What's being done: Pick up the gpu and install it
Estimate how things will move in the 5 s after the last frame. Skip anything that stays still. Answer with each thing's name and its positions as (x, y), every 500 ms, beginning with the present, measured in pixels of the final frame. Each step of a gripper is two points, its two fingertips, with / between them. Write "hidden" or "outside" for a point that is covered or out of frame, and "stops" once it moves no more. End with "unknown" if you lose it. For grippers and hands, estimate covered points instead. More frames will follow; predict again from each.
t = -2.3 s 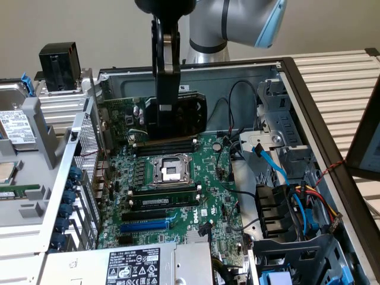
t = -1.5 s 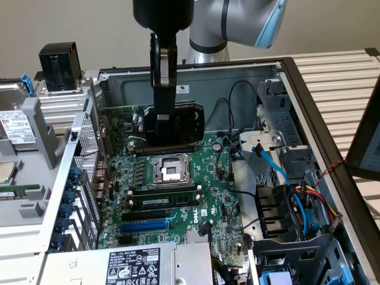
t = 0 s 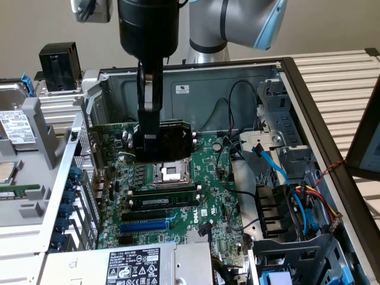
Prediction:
green graphics card with black cooler: (141, 144) (143, 150) (144, 156) (145, 159) (145, 159) (145, 159) (145, 163) (146, 168) (146, 172) (144, 176) (142, 180)
black two-finger gripper: (151, 149)/(151, 138) (151, 156)/(152, 146) (152, 163)/(153, 153) (153, 167)/(153, 156) (153, 167)/(153, 156) (153, 167)/(153, 156) (153, 171)/(154, 161) (153, 175)/(154, 165) (154, 179)/(154, 169) (151, 184)/(152, 173) (149, 188)/(149, 178)

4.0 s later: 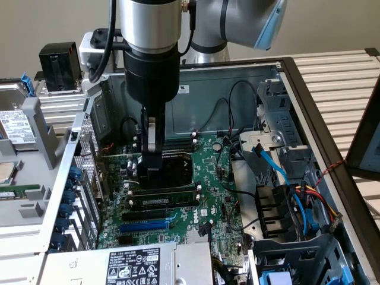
green graphics card with black cooler: (146, 172) (144, 176) (142, 180) (140, 183) (140, 185) (140, 187) (140, 190) (139, 192) (139, 194) stops
black two-finger gripper: (154, 179)/(154, 169) (151, 184)/(152, 173) (149, 188)/(149, 178) (147, 192)/(147, 182) (146, 194)/(147, 184) (146, 196)/(147, 186) (146, 198)/(146, 188) (145, 200)/(146, 190) (145, 203)/(146, 192) stops

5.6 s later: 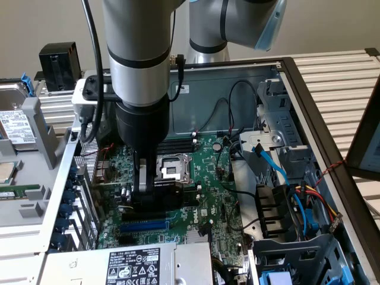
green graphics card with black cooler: (138, 198) (138, 199) (137, 201) (137, 202) (137, 203) (136, 204) (136, 204) (136, 205) stops
black two-finger gripper: (144, 206)/(145, 196) (144, 208)/(144, 197) (143, 209)/(143, 199) (142, 210)/(143, 200) (142, 211)/(142, 201) (141, 212)/(142, 202) (141, 213)/(141, 203) (140, 214)/(141, 204) stops

